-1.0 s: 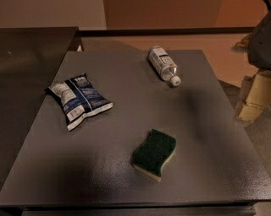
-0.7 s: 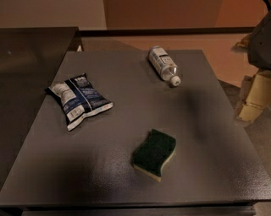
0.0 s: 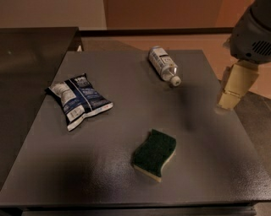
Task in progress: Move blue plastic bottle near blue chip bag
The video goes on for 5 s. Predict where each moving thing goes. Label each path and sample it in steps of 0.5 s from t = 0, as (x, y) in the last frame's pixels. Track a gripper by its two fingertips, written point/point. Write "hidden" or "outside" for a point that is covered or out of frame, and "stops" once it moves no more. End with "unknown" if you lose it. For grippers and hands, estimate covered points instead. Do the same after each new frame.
clear plastic bottle with blue label: (164, 65) (164, 65) (164, 65) (164, 65) (164, 65) (164, 65) (164, 65) (163, 65) (159, 63) (149, 63) (133, 69)
robot gripper with tan fingers: (221, 111)/(224, 46) (203, 100)/(218, 49) (184, 88)/(211, 53) (168, 79)/(206, 56) (156, 74)/(202, 58) (152, 72)/(195, 59) (149, 72)/(186, 61) (154, 72)/(175, 64) (152, 71)/(170, 63) (142, 73)/(158, 63) (128, 79)/(140, 68)

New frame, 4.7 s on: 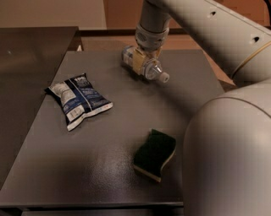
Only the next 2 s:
clear plastic bottle with blue label: (144, 64) (127, 72) (116, 77) (110, 82) (110, 86)
blue chip bag: (78, 100) (78, 100) (77, 101) (75, 103) (73, 106)
robot gripper with tan fingers: (138, 74)/(152, 64) (123, 82)/(134, 70) (112, 88)/(122, 75) (107, 93)/(115, 79) (106, 98)/(115, 83)

